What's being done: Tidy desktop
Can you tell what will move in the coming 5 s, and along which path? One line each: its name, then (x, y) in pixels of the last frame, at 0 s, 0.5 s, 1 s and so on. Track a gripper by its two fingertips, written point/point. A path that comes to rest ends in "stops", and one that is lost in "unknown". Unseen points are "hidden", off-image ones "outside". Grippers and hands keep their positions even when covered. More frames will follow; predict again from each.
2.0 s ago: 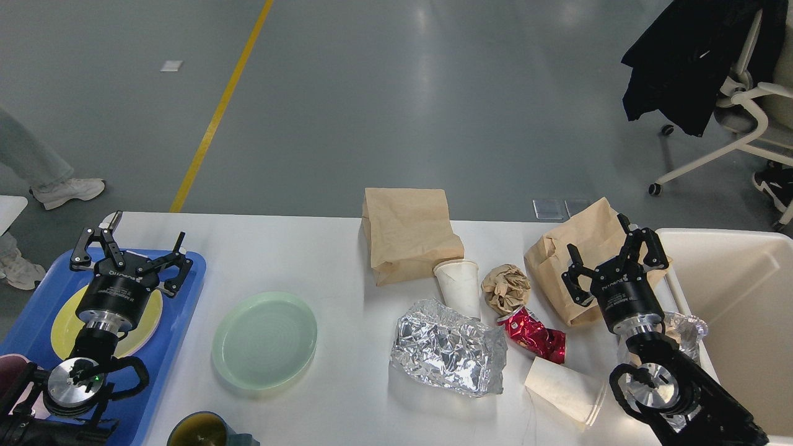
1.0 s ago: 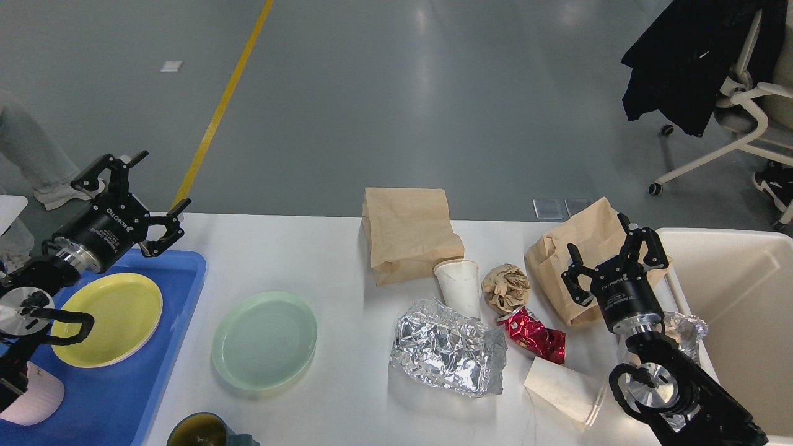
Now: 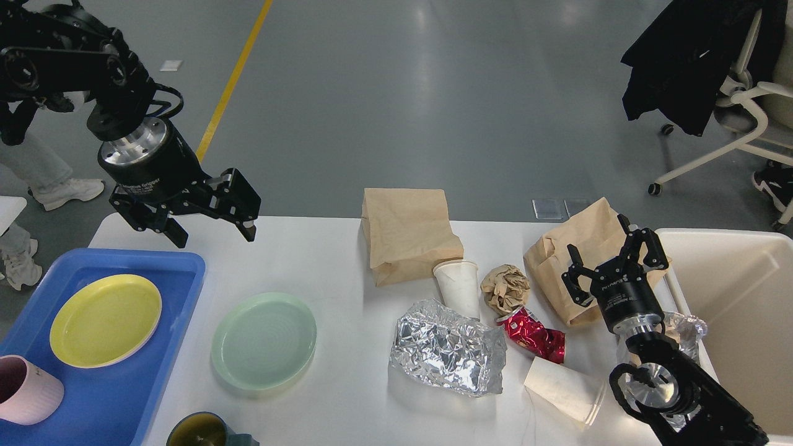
teal mug: (207, 441) (207, 441) (207, 441) (207, 441) (207, 441) (207, 441) (207, 441) (206, 439) (206, 438) (205, 399) (202, 331)
robot's left gripper: (253, 236)/(189, 240) (233, 248)/(152, 257) (222, 255)/(141, 267) (218, 291)/(142, 304) (226, 380)/(165, 385) (201, 437)/(146, 435) outside/(164, 444) (192, 444)/(185, 444) (180, 442)/(180, 442) (173, 413)/(173, 413) (165, 322)/(165, 322)

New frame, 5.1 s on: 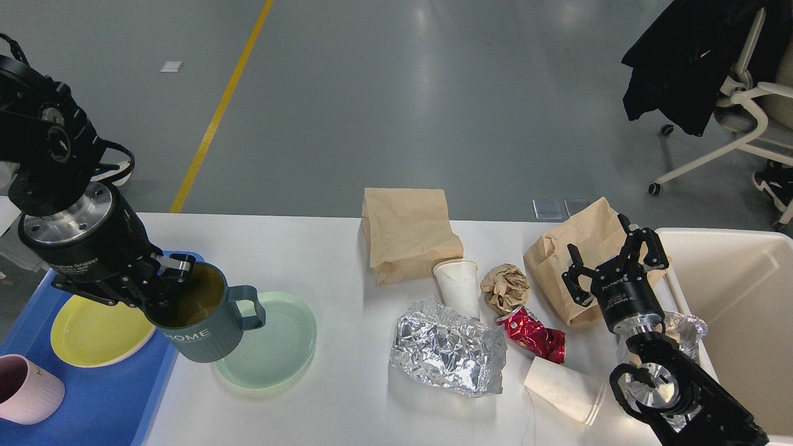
teal mug: (201, 313) (145, 331) (82, 364) (94, 392) (100, 403) stops
robot's left gripper: (162, 311)/(162, 311) (104, 335)/(104, 335) (38, 381)/(38, 381) (57, 398)/(56, 398) (84, 401)/(32, 420) (86, 403)/(28, 424) (110, 345)/(50, 363) (254, 257)/(188, 263) (285, 257)/(218, 278) (223, 304)/(172, 333) (219, 341)/(183, 381)

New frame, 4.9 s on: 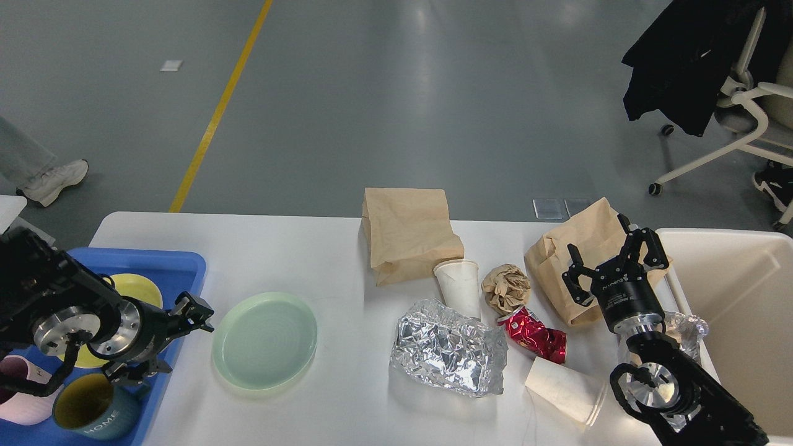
pale green plate: (265, 342) (265, 342) (265, 342) (265, 342) (265, 342) (265, 342) (268, 342) (267, 336) (255, 320) (241, 264) (162, 239)
robot's left gripper: (207, 330)/(167, 368) (227, 351)/(189, 387) (233, 354)/(199, 385) (232, 363)/(218, 376) (229, 365)/(217, 377) (222, 372)/(219, 375) (223, 374)/(223, 374) (228, 369)/(228, 369) (212, 353)/(212, 353) (181, 298)/(181, 298) (118, 274)/(118, 274)

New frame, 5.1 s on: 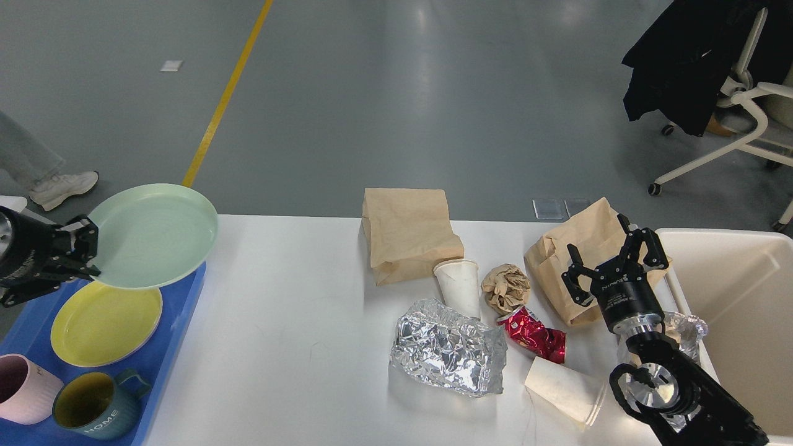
pale green plate: (150, 237) (68, 283) (102, 305) (101, 311) (108, 318) stops
robot's left gripper: (94, 274)/(94, 274) (10, 329)/(10, 329) (50, 341)/(50, 341) (57, 342)/(42, 356) (56, 313)/(12, 355) (109, 218)/(100, 267) (111, 145)/(156, 182) (107, 180)/(166, 200) (141, 208)/(195, 229) (124, 199)/(182, 217) (120, 199)/(179, 216)

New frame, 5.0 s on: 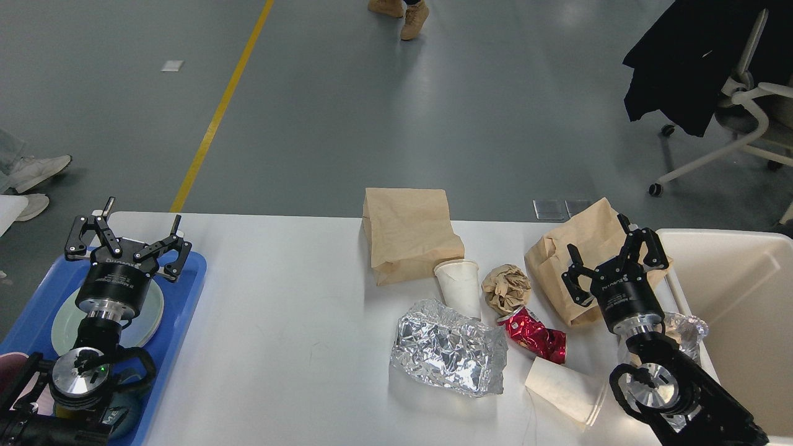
robot's left gripper: (120, 200)/(178, 217) (154, 215)/(209, 231) (149, 225)/(204, 241) (135, 224)/(192, 241) stops
robot's right gripper: (614, 212)/(569, 240) (614, 212)/(569, 240) (614, 211)/(569, 239) (614, 212)/(569, 240) (614, 212)/(569, 240) (613, 211)/(569, 239) (688, 209)/(639, 237) (684, 222)/(636, 251) (687, 213)/(640, 244) (681, 167)/(649, 210) (598, 183)/(637, 206)

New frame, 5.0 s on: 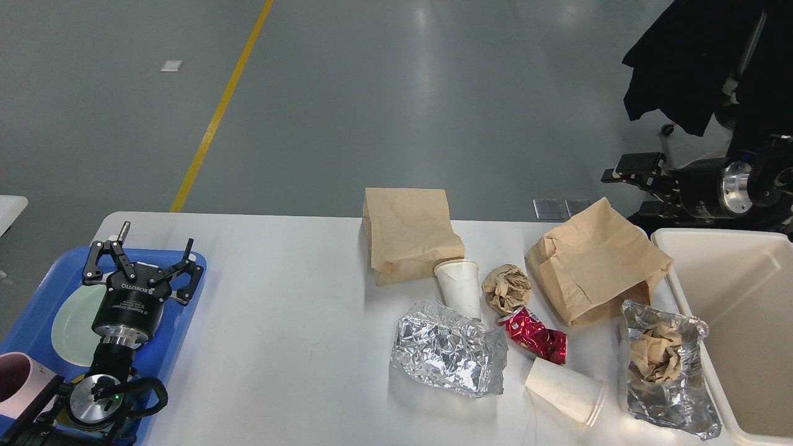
brown paper bag: (595, 264) (595, 264) (595, 264) (595, 264) (595, 264) (595, 264) (595, 267) (593, 276) (590, 276) (590, 261) (638, 208)
robot's right gripper: (599, 182)/(638, 207) (613, 241)/(675, 231) (637, 248)/(716, 240) (585, 229)/(644, 229) (542, 274)/(586, 258) (550, 292)/(593, 276) (550, 296)/(578, 287) (567, 302)/(567, 302) (561, 299)/(561, 299) (568, 271)/(568, 271) (614, 205)/(614, 205)

